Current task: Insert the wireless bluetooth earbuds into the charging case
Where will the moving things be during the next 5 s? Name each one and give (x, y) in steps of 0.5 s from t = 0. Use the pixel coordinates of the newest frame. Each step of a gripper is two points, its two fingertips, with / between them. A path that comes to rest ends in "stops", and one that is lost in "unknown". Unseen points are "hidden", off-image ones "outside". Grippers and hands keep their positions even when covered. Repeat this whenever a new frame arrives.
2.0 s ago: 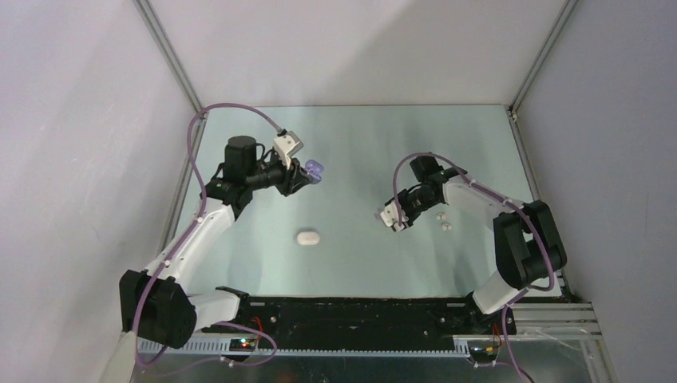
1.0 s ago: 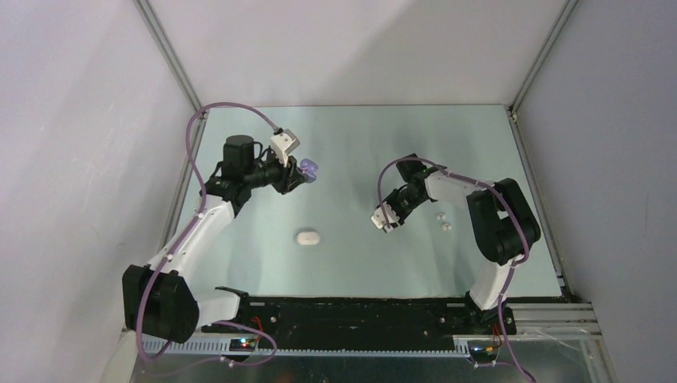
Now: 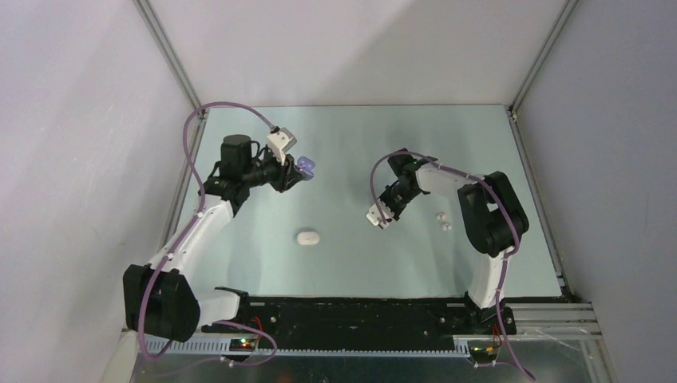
purple charging case: (305, 167) (305, 166) (305, 166) (306, 166) (314, 170) (328, 173) (338, 183) (345, 191) stops
purple earbud: hidden (376, 207) (375, 208) (374, 208) hidden hidden hidden (359, 206) hidden hidden hidden
robot's left gripper: (300, 170)/(304, 174) (300, 169)/(304, 174) (299, 168)/(304, 173) (301, 169)/(306, 173) (310, 173)/(315, 174) (329, 178)/(333, 178) (341, 190)/(345, 190) (344, 195)/(348, 195) stops
robot's right gripper: (378, 214)/(376, 211) (363, 202)/(363, 201) (386, 199)/(383, 190) (379, 208)/(374, 199) (372, 216)/(368, 208) (367, 213)/(368, 208) (366, 212)/(370, 205) (373, 215)/(371, 208) (365, 216)/(361, 209) stops

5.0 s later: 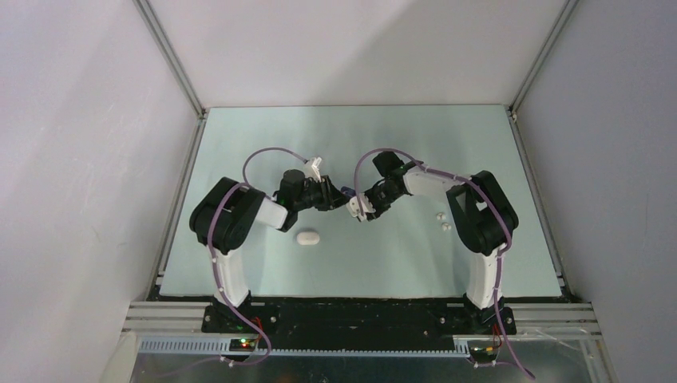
robot's right gripper: (365, 215)/(360, 208) (362, 211)/(358, 205) (362, 209)/(359, 204) (368, 208)/(364, 202) (367, 205)/(362, 197) (367, 204)/(361, 196) (364, 203)/(359, 194) (357, 197)/(355, 187) (353, 201)/(352, 197) (345, 222)/(342, 213) (345, 217)/(344, 210)

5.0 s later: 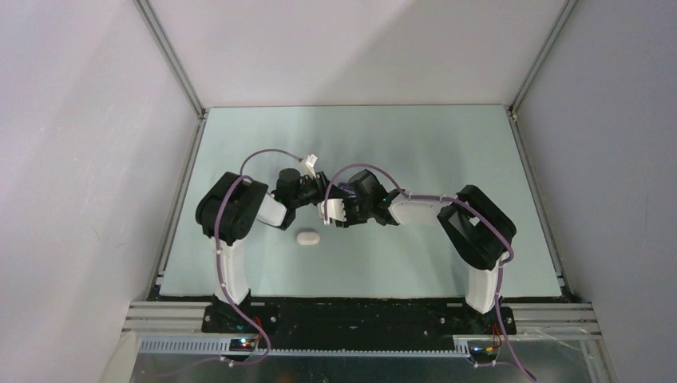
purple charging case: (346, 189) (346, 189) (347, 190) (345, 188) (342, 184) (338, 181) (337, 186) (335, 193) (329, 190) stops
robot's left gripper: (344, 194)/(348, 194) (344, 194)/(348, 193) (344, 194)/(348, 193) (342, 192)/(345, 192) (338, 186)/(342, 186) (334, 184)/(337, 184) (333, 187)/(337, 187) (332, 197)/(335, 196) (325, 196)/(332, 193) (307, 197)/(322, 189) (289, 185)/(311, 181)
robot's right gripper: (344, 218)/(343, 211) (351, 211)/(351, 205) (361, 204)/(361, 204) (365, 197)/(366, 194) (360, 213)/(362, 208) (366, 207)/(369, 203) (371, 193)/(374, 189) (367, 195)/(371, 191) (368, 193)/(371, 190) (367, 194)/(370, 189) (357, 194)/(361, 188)

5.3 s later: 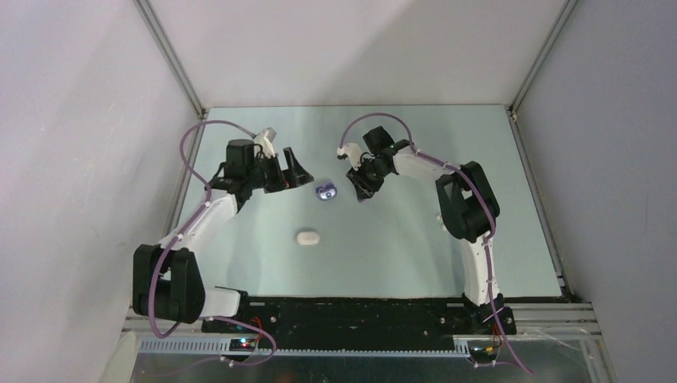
purple earbud: (361, 198) hidden hidden (363, 173) (358, 171) (357, 173) (355, 175) (355, 176) (356, 176) (357, 177) hidden
robot's left gripper: (291, 183)/(312, 178) (295, 178)/(313, 173) (295, 175)/(312, 173) (309, 158)/(319, 185) (343, 170)/(341, 182) (352, 177)/(349, 185) (356, 177)/(354, 183) (354, 174)/(353, 178) (356, 177)/(355, 179) (354, 180)/(354, 180) (331, 163)/(331, 163)
robot's right gripper: (359, 199)/(363, 192) (361, 201)/(365, 195) (362, 201)/(363, 199) (366, 176)/(367, 175) (360, 176)/(360, 176) (356, 176)/(356, 177) (356, 178)/(356, 179) (356, 178)/(356, 178) (356, 178)/(355, 179) (359, 172)/(359, 173) (380, 167)/(382, 164)

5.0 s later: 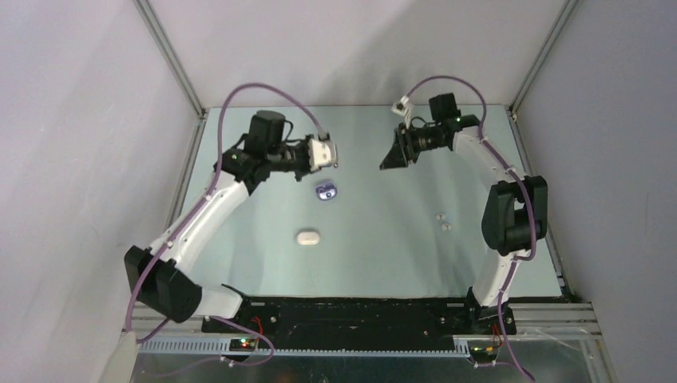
purple charging case: (326, 190) (326, 190) (326, 190) (326, 190) (326, 191) (328, 187) (332, 178) (331, 170) (327, 165) stops
purple earbud: hidden (304, 173) (296, 183) (294, 182) (292, 181) (291, 178) (292, 173) (306, 166) (320, 160) hidden hidden
robot's left gripper: (332, 164)/(332, 164) (303, 169)/(303, 169) (294, 183)/(294, 183) (292, 179)/(292, 179) (290, 179)/(290, 179) (289, 180)/(289, 180) (288, 173)/(288, 173) (308, 159)/(308, 159) (323, 157)/(323, 157) (328, 160)/(328, 160) (331, 157)/(331, 157)
robot's right gripper: (380, 166)/(382, 163) (347, 167)/(349, 164) (328, 172)/(332, 169) (328, 175)/(331, 173) (327, 184)/(330, 182) (329, 184)/(329, 184) (338, 176)/(338, 176) (334, 159)/(334, 159) (334, 152)/(334, 152) stops

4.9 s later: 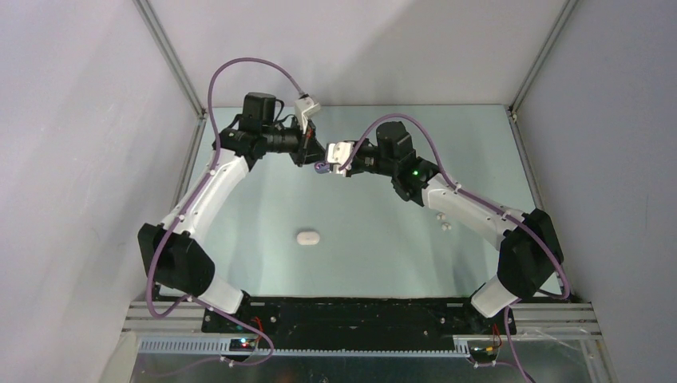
purple charging case: (323, 165) (323, 165) (325, 165) (341, 169) (377, 186) (382, 198) (387, 207) (385, 212) stops
robot's left gripper: (331, 157)/(331, 157) (332, 159)/(332, 159) (330, 156)/(335, 168) (296, 132)/(312, 154) (295, 162)/(311, 175) (295, 168)/(312, 180) (295, 168)/(311, 180) (295, 171)/(311, 183) (295, 171)/(311, 183) (293, 171)/(309, 183) (268, 175)/(294, 184)
robot's right gripper: (330, 151)/(330, 151) (330, 151)/(330, 151) (330, 151)/(330, 151) (341, 150)/(341, 150) (386, 177)/(386, 177) (388, 201)/(393, 197) (379, 214)/(388, 194) (382, 220)/(389, 202) (380, 214)/(383, 204) (386, 211)/(393, 192) (396, 172)/(412, 158)

